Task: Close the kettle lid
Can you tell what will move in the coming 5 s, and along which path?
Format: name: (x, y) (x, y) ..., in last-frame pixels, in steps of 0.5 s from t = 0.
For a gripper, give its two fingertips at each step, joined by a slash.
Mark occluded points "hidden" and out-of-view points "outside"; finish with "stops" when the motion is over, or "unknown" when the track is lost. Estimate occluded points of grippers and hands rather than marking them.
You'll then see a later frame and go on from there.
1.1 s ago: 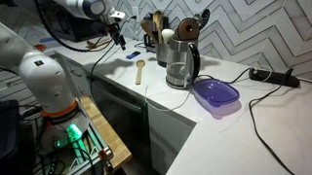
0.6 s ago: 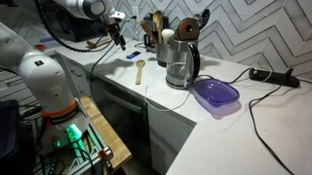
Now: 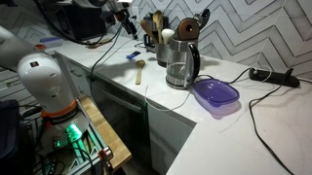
round kettle lid: (188, 30) (188, 30) (188, 30) (188, 30) (188, 30) (188, 30) (188, 30) (188, 30) (187, 31) (185, 32) (185, 35)
gripper: (136, 39)/(130, 34) (152, 21)/(148, 16) (166, 3)/outside outside (186, 0)/(187, 0) (187, 4)/(187, 4) (192, 10)/(192, 10) (194, 18)/(194, 18) (191, 23)/(191, 23) (185, 27)/(185, 27) (180, 33)/(180, 33)

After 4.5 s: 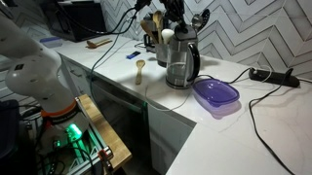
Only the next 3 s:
gripper: (184, 28)/(184, 28) (180, 33)/(180, 33) (178, 36)/(178, 36) (177, 37)/(177, 37) (178, 31)/(178, 30) (160, 16)/(163, 15) (145, 5)/(142, 6)

